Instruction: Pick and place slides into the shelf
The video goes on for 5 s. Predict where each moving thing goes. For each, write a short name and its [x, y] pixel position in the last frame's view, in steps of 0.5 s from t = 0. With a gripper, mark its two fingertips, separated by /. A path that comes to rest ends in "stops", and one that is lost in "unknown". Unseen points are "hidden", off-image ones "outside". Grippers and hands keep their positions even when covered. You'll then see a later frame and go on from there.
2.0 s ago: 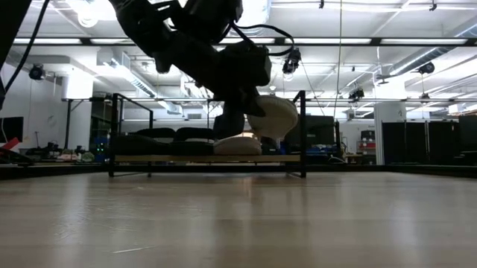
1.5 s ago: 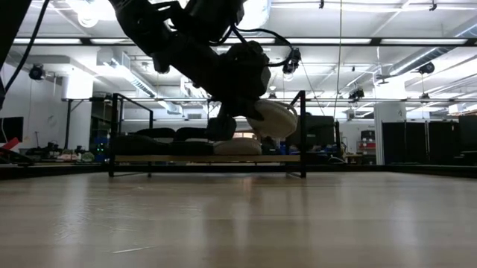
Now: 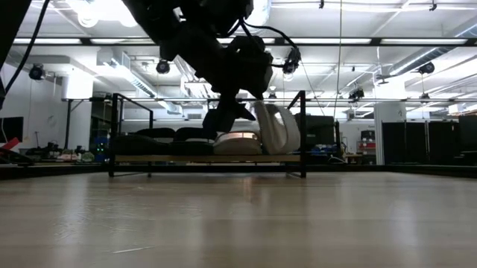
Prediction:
robot's left gripper: [257, 96]/[251, 114] [249, 92]/[244, 110] [215, 46]/[221, 56] outside outside outside outside outside outside stops
robot's right gripper: outside outside outside [263, 10]/[265, 11] [259, 13]/[261, 14] [247, 26]/[249, 37] [262, 73]/[274, 77] [275, 104]/[288, 101] [267, 107]/[282, 104] [262, 109]/[277, 107] [260, 112]/[276, 110]

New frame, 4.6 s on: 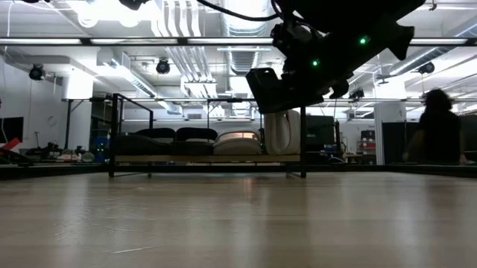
beige slide sandal: [282, 129] [282, 129] [278, 129] [274, 129] [277, 129] [274, 119] [274, 114] [280, 112] [285, 107] [285, 102] [292, 107]
beige slide sandal: [237, 144] [237, 144] [237, 144] [237, 144] [238, 144] [239, 144] [239, 144] [244, 144] [251, 144] stops
black slide sandal: [145, 142] [145, 142] [145, 142] [145, 142] [146, 142] [148, 142] [148, 142] [151, 142] [156, 141] stops
black slide sandal: [194, 142] [194, 142] [194, 142] [194, 142] [195, 142] [196, 142] [196, 142] [199, 142] [205, 141] stops
black-framed wooden shelf: [208, 141] [208, 141] [208, 141] [208, 141] [209, 141] [210, 141] [210, 141] [214, 141] [221, 141] stops
robot's right gripper: [262, 111]/[277, 108] [260, 113]/[275, 110] [264, 120]/[265, 120] [263, 119]/[264, 118] [275, 116]/[277, 116] [274, 104]/[275, 104] [274, 93]/[274, 92] [289, 102]/[290, 101] [284, 89]/[285, 88] [283, 78]/[283, 78] [294, 81]/[294, 81]

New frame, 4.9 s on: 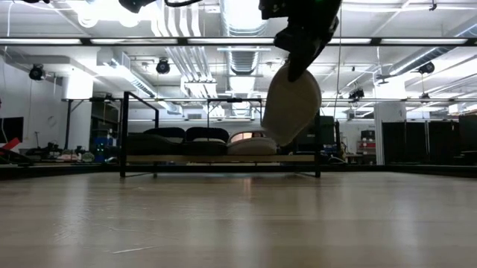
beige slide sandal: [291, 104] [295, 120] [298, 118] [298, 109] [300, 107] [303, 110] [304, 112] [304, 115] [303, 119] stops
beige slide sandal: [251, 144] [254, 142] [257, 143] [261, 143] [262, 143] [264, 143] [267, 143] stops
black slide sandal: [156, 141] [158, 141] [161, 141] [163, 141] [164, 141] [165, 141] stops
black slide sandal: [205, 141] [208, 141] [210, 141] [213, 141] [214, 141] [216, 141] [219, 141] stops
black-framed wooden shelf: [221, 141] [223, 141] [225, 141] [228, 141] [229, 141] [231, 141] [234, 141] stops
robot's left gripper: outside outside outside outside outside outside outside outside outside [197, 25]/[196, 17] [213, 115]/[210, 120]
robot's right gripper: [292, 80]/[292, 79] [292, 107]/[292, 106] [293, 99]/[293, 98] [298, 89]/[298, 88] [301, 88]/[301, 87] [304, 92]/[304, 91] [305, 92]/[304, 91] [306, 105]/[306, 104] [299, 114]/[299, 113] stops

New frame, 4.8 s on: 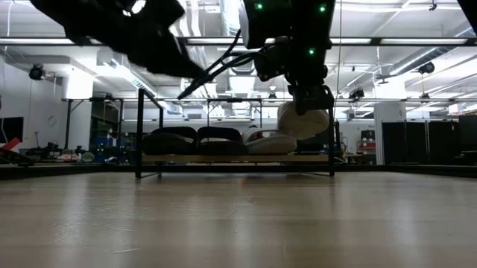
beige slide sandal: [303, 120] [305, 118] [309, 114] [313, 123] [316, 126] [316, 130] [316, 134] stops
beige slide sandal: [269, 142] [270, 142] [275, 142] [282, 142] [286, 142] [282, 142] stops
black slide sandal: [169, 141] [170, 141] [174, 141] [180, 141] stops
black slide sandal: [221, 141] [221, 141] [225, 141] [231, 141] stops
black-framed wooden shelf: [236, 141] [236, 141] [240, 141] [247, 141] [252, 141] [248, 141] stops
robot's left gripper: [210, 74]/[208, 73] [234, 136]/[234, 146] outside outside outside outside outside outside outside outside outside
robot's right gripper: [300, 112]/[299, 112] [305, 106]/[305, 106] [308, 97]/[308, 96] [314, 120]/[314, 120] [325, 136]/[324, 135] [312, 134]/[310, 130] [313, 127]/[309, 118] [314, 129]/[310, 118] [313, 129]/[309, 115] [295, 87]/[294, 77] [284, 43]/[285, 40]

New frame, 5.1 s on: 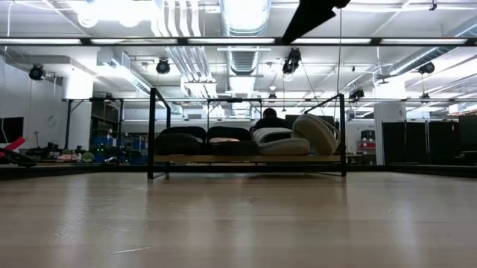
robot's right gripper: [284, 43]/[285, 40] [261, 2]/[263, 9] outside outside outside outside outside outside [301, 2]/[303, 7] [259, 58]/[262, 55] [234, 91]/[235, 83]

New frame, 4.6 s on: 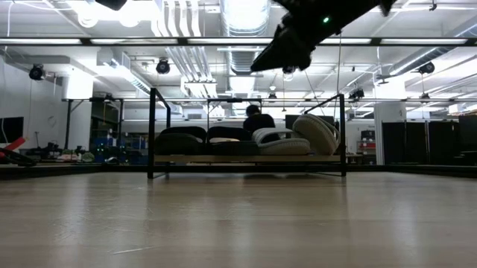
robot's right gripper: [253, 68]/[255, 64] [233, 98]/[233, 90] [234, 113]/[234, 105] [238, 118]/[238, 110] [235, 117]/[235, 110] [232, 112]/[232, 106] [233, 91]/[234, 86] [244, 74]/[244, 70] [252, 82]/[253, 79] [246, 120]/[245, 115] [247, 128]/[245, 122]

